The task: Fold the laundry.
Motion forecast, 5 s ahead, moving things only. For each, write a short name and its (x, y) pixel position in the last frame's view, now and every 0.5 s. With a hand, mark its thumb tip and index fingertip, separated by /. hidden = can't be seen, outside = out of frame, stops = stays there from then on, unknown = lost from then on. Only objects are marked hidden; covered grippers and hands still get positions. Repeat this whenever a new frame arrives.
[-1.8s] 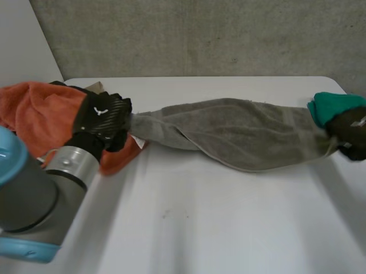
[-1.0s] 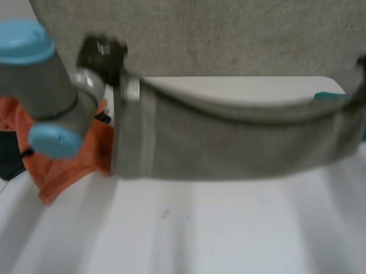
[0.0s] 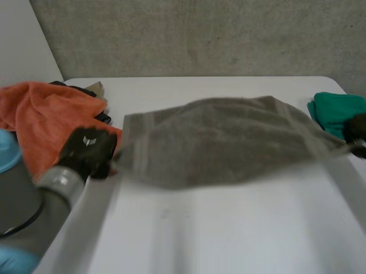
grey towel: (223, 142) (229, 177) (228, 169) (227, 161) (242, 159) (276, 165) (230, 167) stops
left robot hand: (110, 169)/(116, 155) (109, 163)/(116, 150) (113, 160)/(121, 131) (117, 157)/(125, 113) (119, 154)/(127, 99) (117, 152)/(126, 94) (117, 156)/(126, 95) (139, 157)/(148, 105) (161, 158)/(169, 115) (187, 164)/(199, 122) (193, 166)/(206, 123)
right robot hand: (353, 151)/(348, 140) (350, 168)/(339, 157) (348, 170)/(331, 146) (347, 171)/(323, 135) (346, 172)/(319, 129) outside (176, 153)/(167, 160) (217, 168)/(202, 158) (259, 184)/(237, 155) (284, 193)/(259, 155) (287, 190)/(265, 158)

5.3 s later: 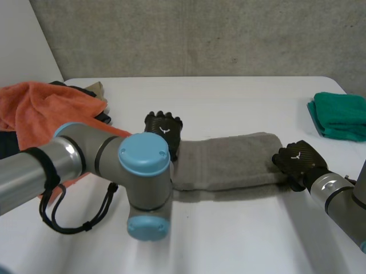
grey towel: (230, 167) (214, 170) (211, 172) (211, 172) (211, 172) (207, 168) (207, 162) (303, 92) (344, 89) (345, 106) (344, 106)
left robot hand: (174, 159)/(180, 122) (140, 162)/(145, 111) (186, 158)/(194, 105) (186, 189)/(193, 145) (182, 163)/(200, 110) (183, 166)/(199, 113) (182, 168)/(198, 115) (192, 154)/(211, 97) (199, 153)/(219, 95) (217, 159)/(247, 92) (164, 148)/(189, 86)
right robot hand: (290, 184)/(274, 161) (201, 154)/(188, 159) (234, 161)/(215, 108) (233, 194)/(213, 152) (232, 212)/(200, 166) (230, 195)/(211, 167) (230, 176)/(213, 155) (325, 102)/(317, 83) outside outside outside

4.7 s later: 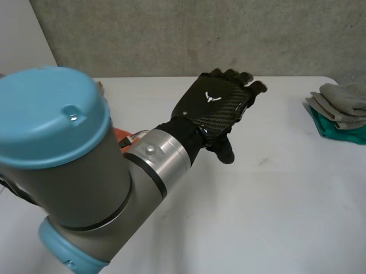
orange towel: (64, 135) (64, 135) (75, 121) (140, 132) (212, 177) (211, 177) (211, 177) (211, 176) (209, 174) (202, 171) (196, 167)
left robot hand: (228, 160)/(264, 88) (121, 139)/(140, 84) (73, 104)/(81, 69) (148, 106)/(157, 73) (207, 162)/(218, 115) (160, 172)/(174, 137) (122, 178)/(139, 153) (124, 170)/(139, 150) (120, 152)/(130, 138) (108, 123)/(110, 115) (106, 109)/(108, 100)
right robot hand: outside outside (284, 174)/(257, 122) (295, 173)/(271, 121) (295, 181)/(272, 128) (277, 208)/(248, 156) (263, 229)/(231, 179) (264, 226)/(236, 181) (266, 221)/(243, 177) (267, 213)/(251, 167) (276, 164)/(268, 151)

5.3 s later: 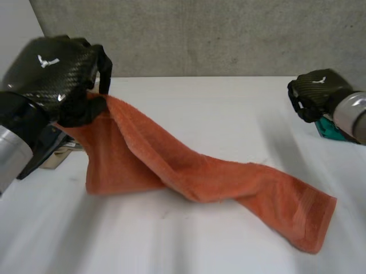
orange towel: (194, 170) (192, 177) (187, 168) (183, 160) (188, 161) (213, 171) (229, 172) (230, 160) (231, 149) (232, 144) (221, 124)
left robot hand: (103, 103)/(104, 92) (108, 109)/(109, 99) (109, 111)/(109, 102) (111, 109)/(111, 100) (114, 111)/(115, 101) (123, 146)/(127, 135) (128, 162)/(133, 150) (128, 152)/(134, 136) (127, 141)/(134, 122) (126, 136)/(132, 116) (111, 112)/(115, 96)
right robot hand: (304, 116)/(297, 110) (271, 203)/(255, 167) (255, 162)/(241, 135) (250, 152)/(237, 121) (251, 210)/(233, 164) (287, 180)/(266, 154) (306, 164)/(286, 145) (301, 167)/(287, 137) (295, 171)/(287, 129) (293, 190)/(286, 153) (331, 142)/(320, 120)

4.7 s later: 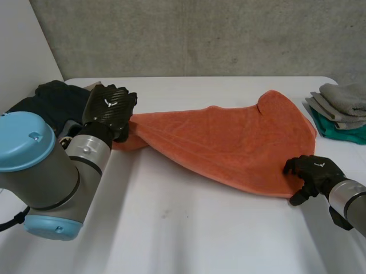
orange towel: (232, 144) (214, 111) (219, 99) (210, 66) (212, 119) (217, 134) (217, 133) (219, 142) (223, 157) (226, 165) (226, 161)
left robot hand: (125, 135)/(131, 116) (102, 97)/(105, 83) (116, 62)/(121, 48) outside (117, 128)/(123, 111) (118, 143)/(124, 126) (117, 141)/(123, 124) (118, 144)/(124, 129) (121, 151)/(127, 137) (125, 150)/(132, 131) (130, 138)/(140, 103)
right robot hand: (293, 202)/(285, 172) (356, 102)/(344, 86) (335, 65)/(324, 47) (315, 51)/(304, 39) (293, 141)/(279, 115) (309, 168)/(296, 137) (311, 161)/(301, 144) (312, 153)/(304, 143) (322, 151)/(310, 139) (327, 145)/(313, 124) (325, 133)/(309, 93)

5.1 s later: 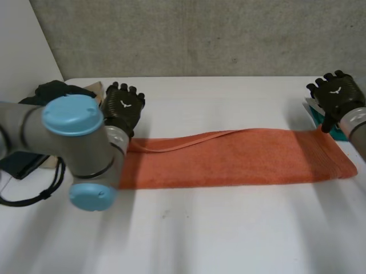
orange towel: (226, 160) (226, 160) (226, 160) (226, 159) (236, 159) (260, 161) (206, 158) (206, 164) (211, 165) (216, 166) (214, 166)
left robot hand: (131, 136)/(142, 97) (119, 149)/(133, 108) (124, 136)/(133, 100) (130, 143)/(141, 107) (120, 130)/(127, 92) (114, 137)/(122, 92) (97, 144)/(104, 92) (144, 156)/(156, 105) (139, 156)/(150, 105) (123, 152)/(132, 98) (144, 155)/(154, 101)
right robot hand: (325, 130)/(308, 86) (328, 176)/(306, 133) (329, 179)/(308, 138) (332, 180)/(312, 141) (333, 181)/(312, 143) outside (170, 134)/(140, 141) (219, 166)/(205, 154) (215, 163)/(200, 152) (208, 159)/(192, 149) (270, 174)/(250, 145)

